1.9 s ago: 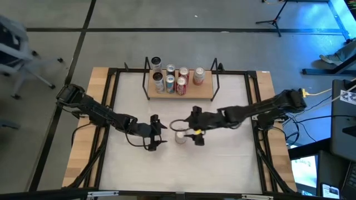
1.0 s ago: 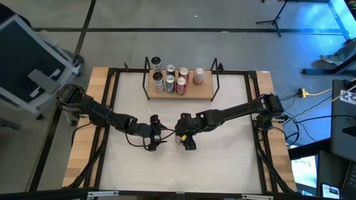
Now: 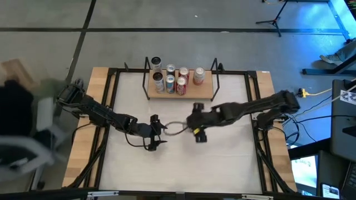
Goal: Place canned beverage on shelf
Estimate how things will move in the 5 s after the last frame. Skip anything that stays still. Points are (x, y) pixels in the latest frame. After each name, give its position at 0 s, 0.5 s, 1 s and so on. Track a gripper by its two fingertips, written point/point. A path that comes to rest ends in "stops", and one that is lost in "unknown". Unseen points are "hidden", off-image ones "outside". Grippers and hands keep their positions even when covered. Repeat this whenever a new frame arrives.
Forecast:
silver and red soda can: hidden (198, 97) (197, 91) (197, 89) stops
robot's left gripper: (168, 129)/(167, 141) (168, 128)/(168, 140) (168, 128)/(168, 140) (168, 128)/(168, 140) (168, 128)/(168, 140) (168, 128)/(168, 140) (168, 128)/(168, 140) (168, 128)/(168, 140) (170, 127)/(171, 139) (166, 117)/(166, 122) (157, 115)/(157, 115)
robot's right gripper: (189, 132)/(188, 120) (198, 97)/(202, 86) (196, 92)/(198, 82) (196, 93)/(197, 83) (196, 92)/(197, 83) (196, 92)/(197, 83) (196, 93)/(197, 81) (197, 89)/(198, 76) (197, 84)/(202, 73) (211, 92)/(212, 89) (224, 107)/(224, 106)

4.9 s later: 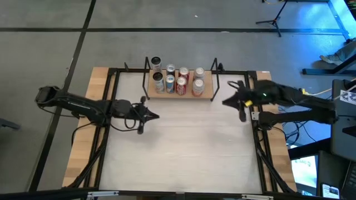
robot's left gripper: (160, 116)/(160, 117) (150, 115)/(150, 115) (147, 115)/(147, 115) (147, 114)/(147, 114) (143, 113)/(143, 113) (141, 114)/(141, 114) (141, 111)/(141, 111) stops
robot's right gripper: (221, 103)/(221, 101) (229, 107)/(229, 107) (222, 110)/(222, 109) (220, 114)/(220, 113) (222, 111)/(222, 110) stops

